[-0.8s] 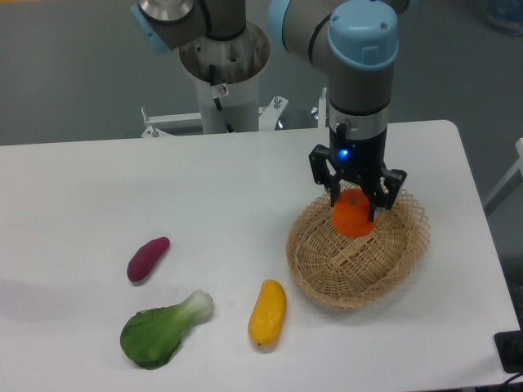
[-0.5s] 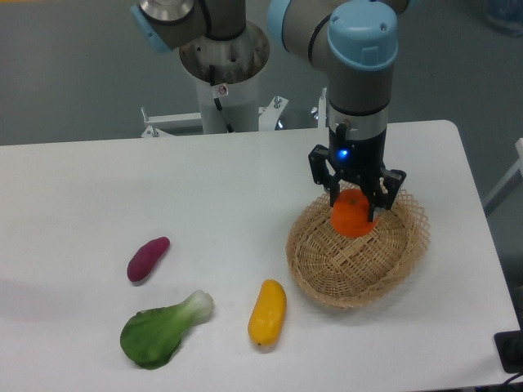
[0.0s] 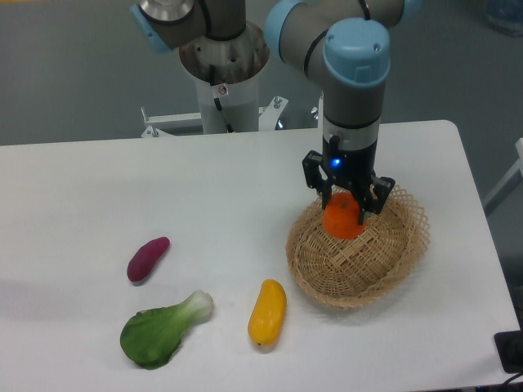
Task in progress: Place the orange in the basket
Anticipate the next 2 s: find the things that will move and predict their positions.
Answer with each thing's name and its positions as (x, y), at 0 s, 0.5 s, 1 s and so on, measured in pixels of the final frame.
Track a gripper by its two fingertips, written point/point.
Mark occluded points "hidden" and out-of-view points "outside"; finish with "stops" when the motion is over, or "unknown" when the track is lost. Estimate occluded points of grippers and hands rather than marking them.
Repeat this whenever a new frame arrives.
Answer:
orange: (344, 216) (342, 236) (342, 243) (333, 243) (334, 243)
gripper: (357, 217)/(330, 206) (356, 240)/(331, 230) (356, 243)/(331, 236) (346, 242)/(321, 236) (367, 246)/(323, 235)

